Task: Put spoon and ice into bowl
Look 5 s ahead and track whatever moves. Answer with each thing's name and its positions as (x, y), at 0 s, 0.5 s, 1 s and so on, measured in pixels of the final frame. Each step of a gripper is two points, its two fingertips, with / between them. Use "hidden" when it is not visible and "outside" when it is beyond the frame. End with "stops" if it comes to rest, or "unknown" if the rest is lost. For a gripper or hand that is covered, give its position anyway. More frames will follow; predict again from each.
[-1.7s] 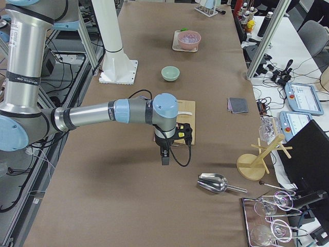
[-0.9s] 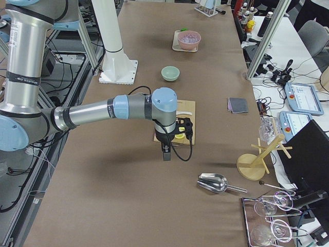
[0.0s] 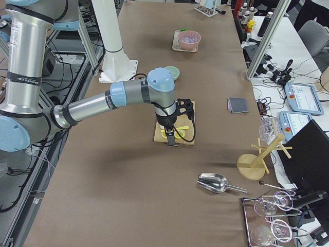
robot's left gripper: outside outside outside (198, 3)/(196, 7) (194, 17)/(193, 20) (191, 28)/(189, 32) (188, 34)/(186, 38) (187, 37)/(185, 41) (187, 38)/(186, 41) stops
robot's right gripper: (169, 124)/(174, 140) (173, 123)/(178, 138) (178, 116)/(183, 132) (185, 101)/(187, 116) (184, 92)/(184, 105) (183, 90)/(183, 102) stops

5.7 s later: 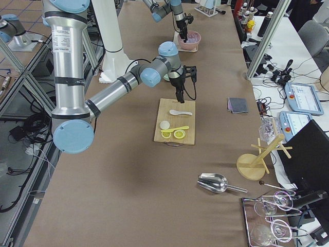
robot's left gripper: (186, 40)/(184, 42) (186, 39)/(185, 41) (186, 38)/(184, 41) (187, 36)/(185, 38) (187, 36)/(185, 38) (186, 37)/(185, 39) (186, 37)/(185, 39) (186, 37)/(185, 39) (186, 38)/(185, 39) (187, 35)/(186, 36) (190, 34)/(190, 35)

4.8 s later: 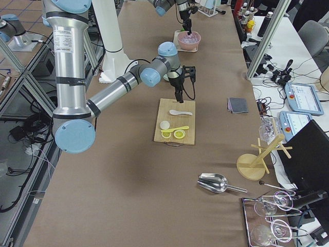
robot's left gripper: (189, 34)/(188, 35) (189, 40)/(189, 41) (177, 59)/(177, 60) (170, 68)/(170, 69) (170, 68)/(169, 69) (175, 56)/(173, 59) (188, 29)/(186, 35) (198, 1)/(194, 8) outside stops
robot's right gripper: (182, 90)/(182, 102) (182, 90)/(182, 102) (183, 91)/(182, 103) (182, 91)/(182, 103) (182, 90)/(182, 102) (182, 90)/(182, 102) (182, 91)/(181, 103) (182, 95)/(182, 105) (185, 102)/(186, 113) (186, 106)/(186, 115) (185, 108)/(185, 117)

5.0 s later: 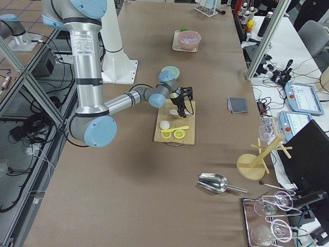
white spoon: (180, 113) (180, 112) (180, 110) (180, 101) (180, 89) (178, 81) (176, 76) (175, 74) stops
robot's right gripper: (185, 108)/(185, 117) (184, 110)/(184, 116) (184, 111)/(184, 113) (185, 103)/(185, 105) (185, 90)/(184, 91) (177, 78)/(176, 79) (177, 74)/(175, 75) (178, 73)/(176, 74) (182, 66)/(175, 73) (188, 64)/(182, 71) (195, 72)/(193, 81)

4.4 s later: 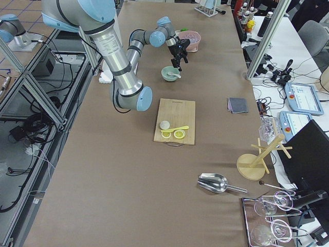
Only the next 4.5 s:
robot's right gripper: (186, 64)/(181, 71) (194, 70)/(191, 78) (198, 90)/(201, 100) (188, 117)/(191, 131) (169, 143)/(172, 160) (165, 153)/(167, 170) (166, 158)/(168, 176) stops

